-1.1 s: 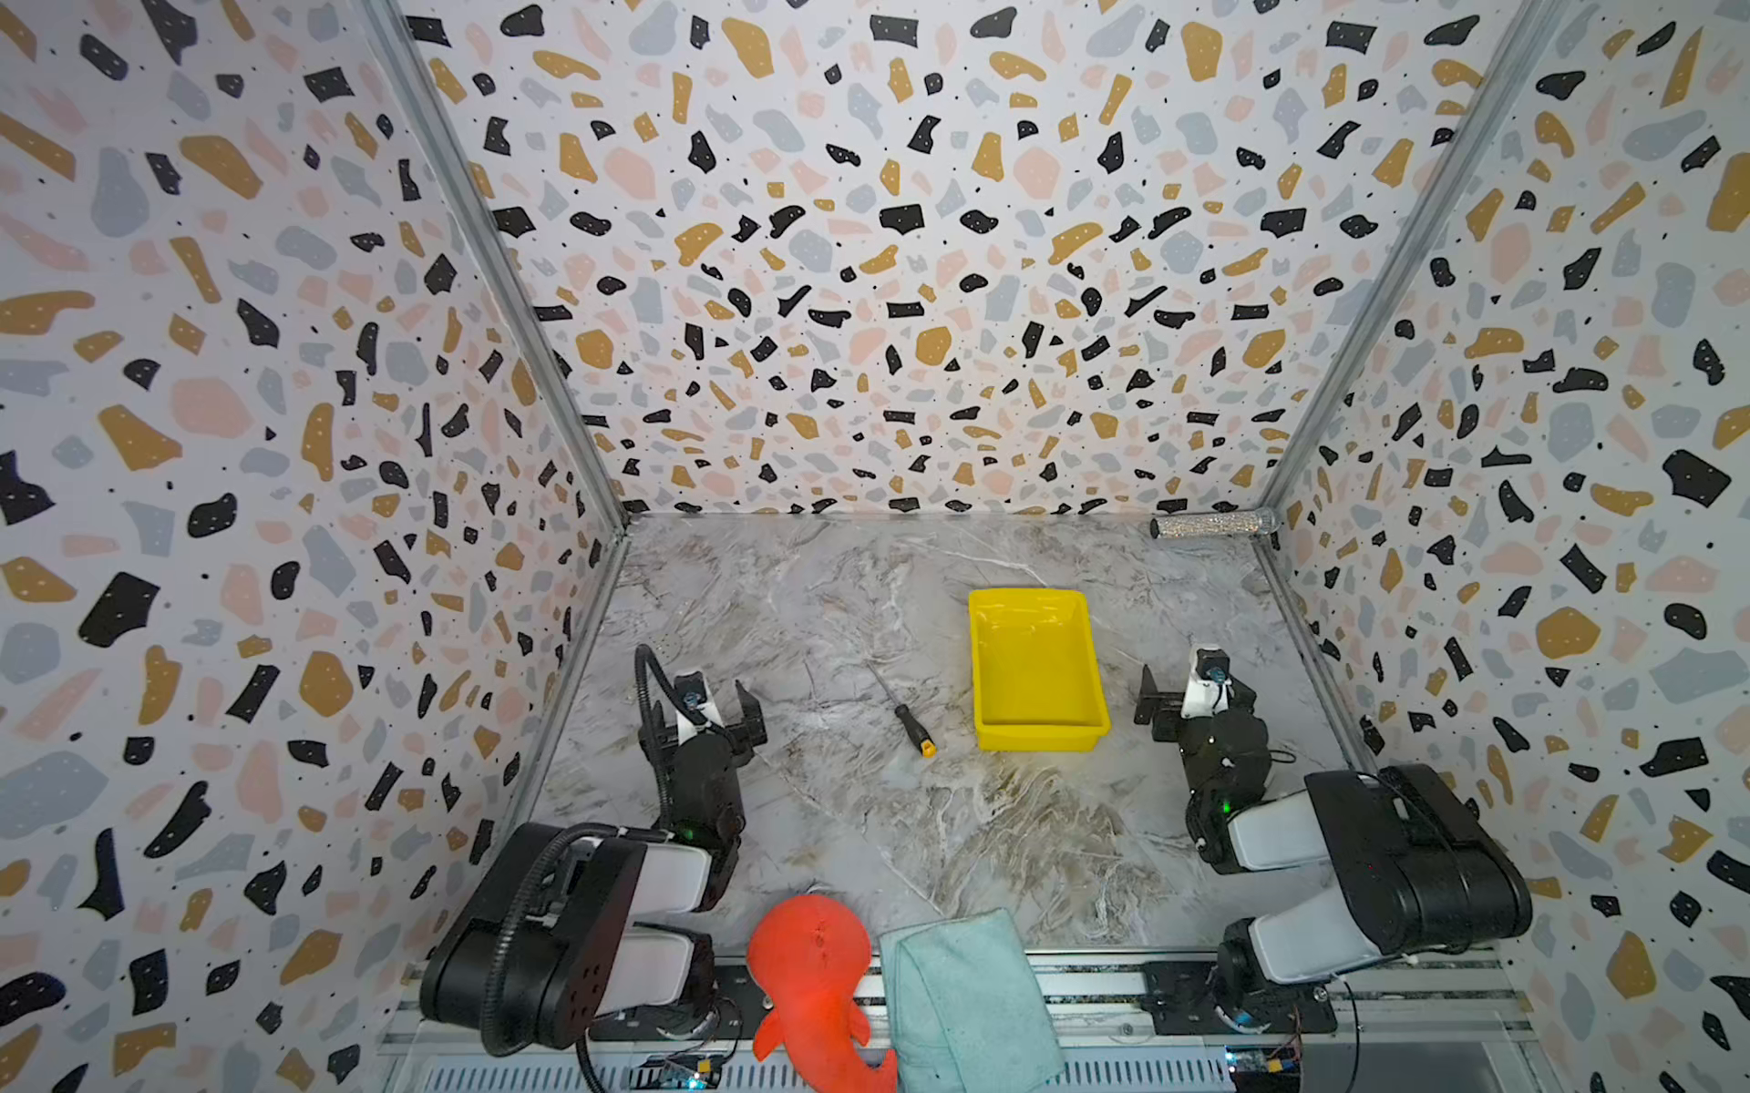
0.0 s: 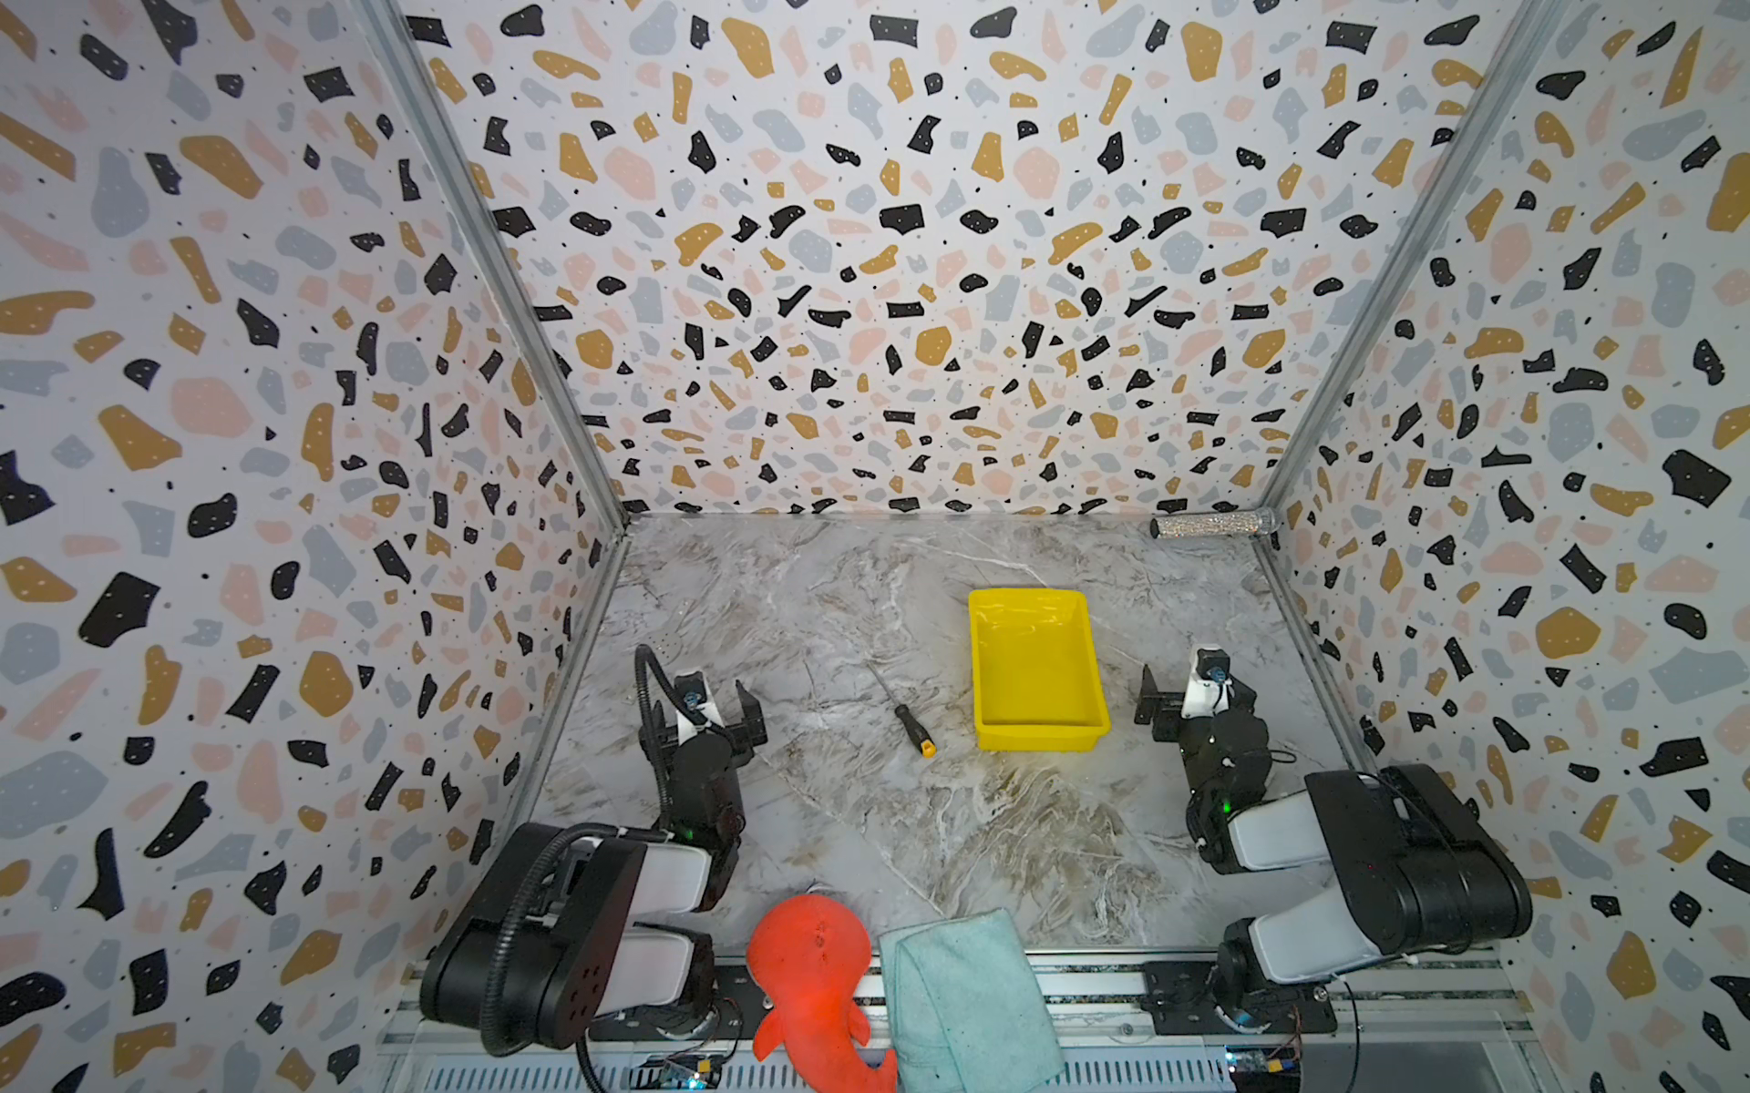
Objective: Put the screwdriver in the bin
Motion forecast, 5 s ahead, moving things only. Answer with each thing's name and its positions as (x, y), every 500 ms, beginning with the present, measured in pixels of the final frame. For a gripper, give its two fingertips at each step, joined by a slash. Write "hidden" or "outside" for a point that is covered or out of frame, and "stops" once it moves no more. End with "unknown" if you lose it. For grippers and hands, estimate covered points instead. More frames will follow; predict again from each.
left gripper: (656, 697)/(741, 683) (679, 689)/(750, 679) (730, 686)/(787, 678) (891, 702)/(932, 691) (900, 718)/(939, 705) (902, 726)/(941, 712) (900, 728)/(937, 716) (897, 730)/(932, 719) (905, 734)/(930, 721) (908, 729)/(927, 718) (936, 708)/(955, 699)

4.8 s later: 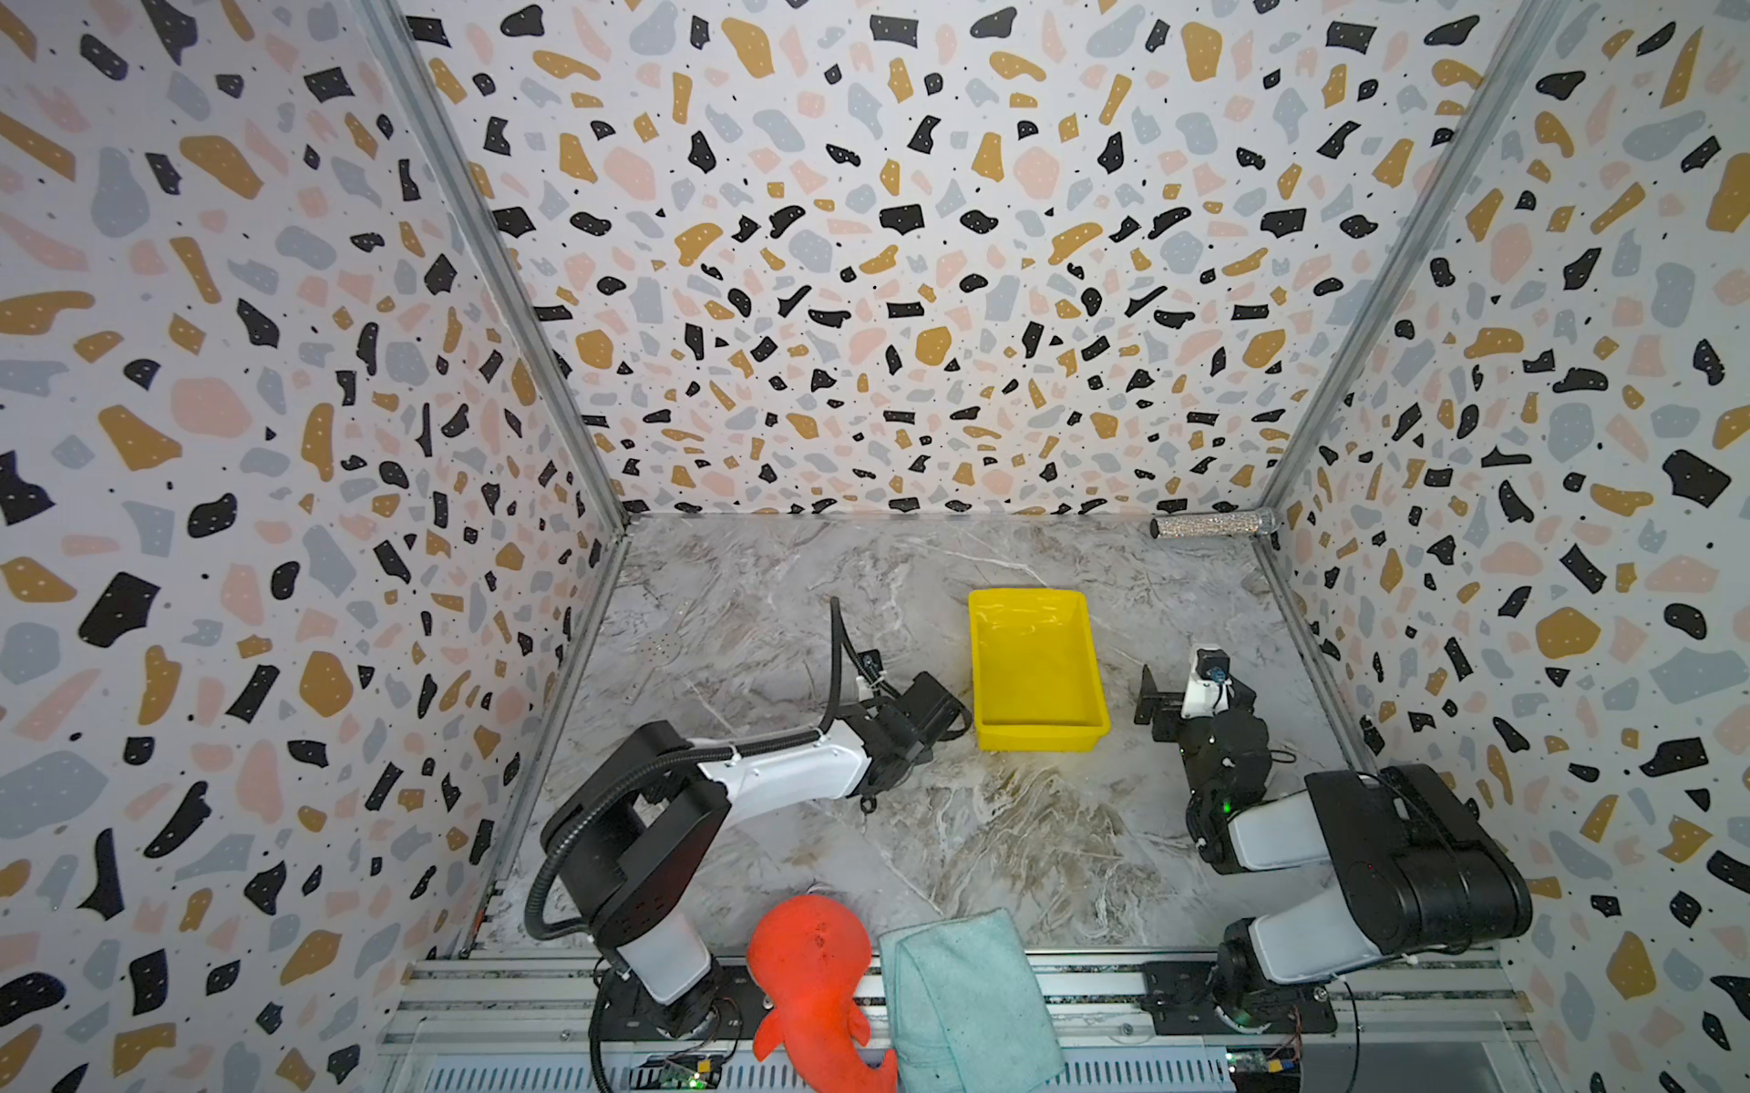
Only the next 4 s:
left gripper: (908, 724)/(927, 713) (979, 683)/(998, 678) (1014, 700)/(1034, 697) (1003, 697)/(1034, 694) (818, 712)/(889, 700) (712, 717)/(796, 702) (669, 714)/(748, 701) (664, 706)/(745, 693) (660, 698)/(742, 685)

